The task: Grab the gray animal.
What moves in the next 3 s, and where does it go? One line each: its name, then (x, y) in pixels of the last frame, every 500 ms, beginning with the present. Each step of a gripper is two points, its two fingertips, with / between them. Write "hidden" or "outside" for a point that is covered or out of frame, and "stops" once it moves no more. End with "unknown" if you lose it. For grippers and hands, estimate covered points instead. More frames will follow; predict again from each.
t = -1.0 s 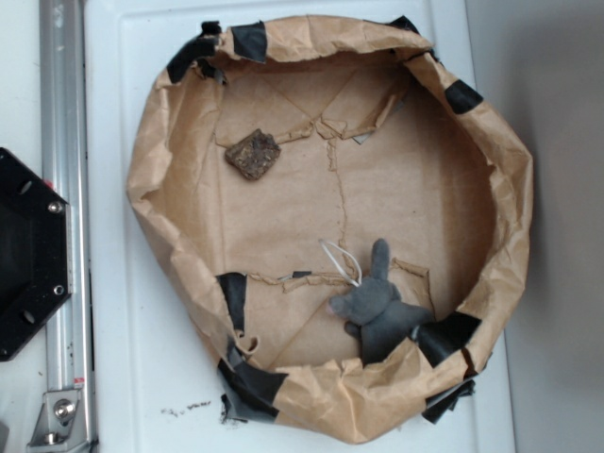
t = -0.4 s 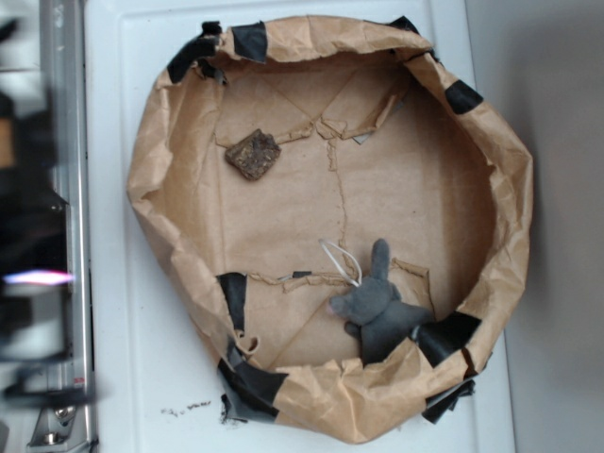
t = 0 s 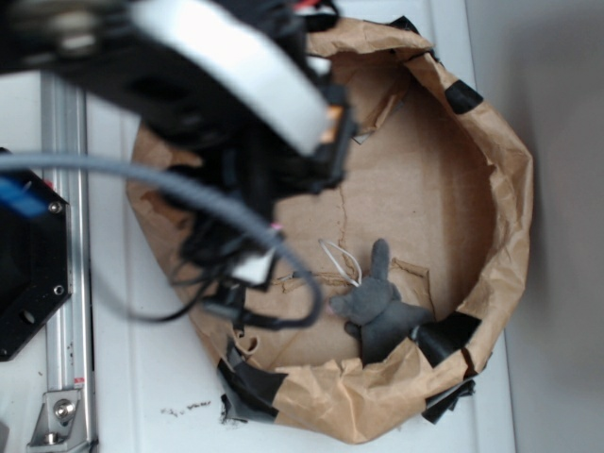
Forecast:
gray plush animal: (379, 310) (379, 310) (379, 310) (383, 321) (389, 345) (387, 298) (377, 168)
black robot gripper: (179, 193)/(250, 179) (304, 168)/(367, 182) (288, 250)/(363, 269) (324, 296)/(392, 313) (363, 335)/(415, 344) (344, 276)/(403, 282) (326, 151)/(387, 151)

